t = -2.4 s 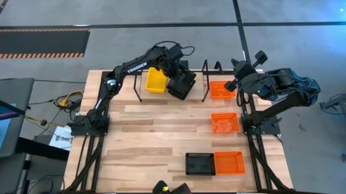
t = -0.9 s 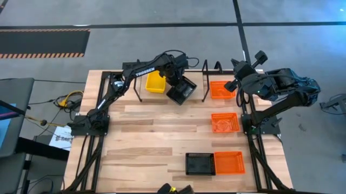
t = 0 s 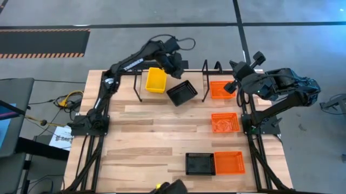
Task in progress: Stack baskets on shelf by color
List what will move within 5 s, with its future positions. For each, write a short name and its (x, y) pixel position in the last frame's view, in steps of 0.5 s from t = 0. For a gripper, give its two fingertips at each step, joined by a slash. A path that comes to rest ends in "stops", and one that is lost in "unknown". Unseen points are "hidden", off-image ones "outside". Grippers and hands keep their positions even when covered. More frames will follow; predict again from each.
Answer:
black plastic basket: (182, 93) (182, 93) (182, 93) (182, 93) (182, 92) (181, 90) (181, 90) (181, 90) (181, 89) (180, 89) (179, 87)
robot's left gripper: (178, 77)/(180, 79) (162, 72)/(164, 76) (147, 94)/(148, 99) (148, 95)/(148, 101) (147, 91)/(148, 97) stops
robot's right gripper: (229, 63)/(229, 63) (208, 95)/(208, 95) (181, 113)/(181, 113) (183, 116)/(183, 116) (191, 101)/(191, 101) (190, 96)/(190, 96) (191, 86)/(191, 86) (190, 95)/(190, 95) (192, 99)/(192, 99) (193, 90)/(193, 90) (190, 81)/(190, 81)

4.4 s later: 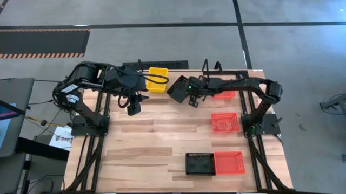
black plastic basket: (181, 89) (179, 87) (178, 86) (179, 86) (179, 85) (179, 83) stops
robot's right gripper: (193, 92)/(193, 91) (190, 82)/(190, 82) (188, 80)/(188, 80) (178, 101)/(178, 101) (179, 106)/(179, 106) (179, 95)/(179, 95) (180, 99)/(180, 99) (204, 109)/(204, 108) (205, 130)/(206, 128) (197, 152)/(200, 145) (198, 158)/(200, 150)

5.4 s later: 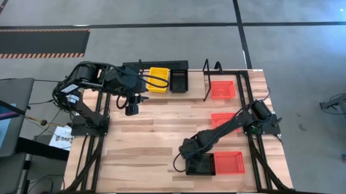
black plastic basket: (201, 164) (193, 157) (186, 149) (179, 137) (177, 107) (174, 76) (175, 72) (176, 74) (178, 77) stops
robot's right gripper: (196, 158)/(198, 150) (197, 156)/(199, 149) (194, 149)/(194, 149) (179, 122)/(179, 122) (181, 63)/(181, 63) (181, 63)/(181, 63) (186, 70)/(186, 69) (185, 69)/(185, 69) (184, 73)/(184, 73) stops

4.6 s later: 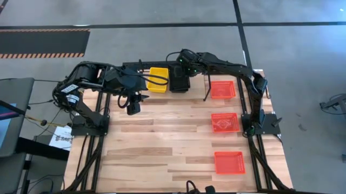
black plastic basket: (180, 78) (180, 78) (180, 78) (179, 81) (178, 83) stops
robot's right gripper: (186, 73)/(186, 73) (186, 74)/(186, 74) (186, 74)/(186, 74) (186, 74)/(186, 74) (183, 81)/(183, 81) (181, 80)/(184, 80) (176, 73)/(181, 72) (179, 67)/(184, 65) (191, 76)/(192, 76) (189, 76)/(189, 76) (190, 88)/(190, 88)

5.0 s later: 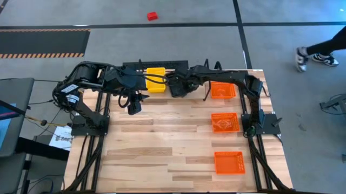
robot's left gripper: (147, 90)/(148, 96) (147, 90)/(149, 96) (147, 90)/(148, 96) (148, 89)/(148, 95) (154, 68)/(156, 75) (169, 62)/(171, 68) (165, 70)/(166, 76) (162, 72)/(165, 78) (160, 75)/(163, 80) stops
robot's right gripper: (190, 88)/(190, 88) (184, 89)/(184, 89) (192, 89)/(192, 89) (211, 87)/(211, 87) (225, 104)/(226, 104) (206, 125)/(206, 125) (224, 154)/(224, 153) (225, 150)/(226, 149) (225, 151)/(228, 147) (228, 156)/(232, 152) (228, 155)/(231, 150)

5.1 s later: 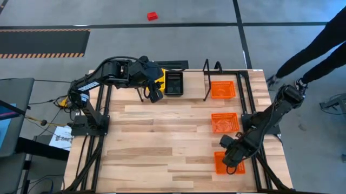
orange plastic basket: (229, 163) (229, 163) (228, 162) (198, 137) (191, 102) (186, 79) (190, 78) (194, 81) (194, 81) (194, 81) (194, 78)
robot's left gripper: (161, 77)/(163, 82) (160, 76)/(163, 81) (160, 76)/(163, 81) (154, 80)/(157, 85) (155, 86)/(157, 92) stops
robot's right gripper: (228, 155)/(230, 150) (225, 155)/(227, 150) (226, 155)/(227, 153) (199, 129)/(199, 129) (195, 77)/(195, 77) (190, 77)/(190, 77) (196, 75)/(196, 75) (199, 82)/(199, 82) (198, 82)/(198, 82) (198, 83)/(198, 83) (199, 80)/(199, 80)

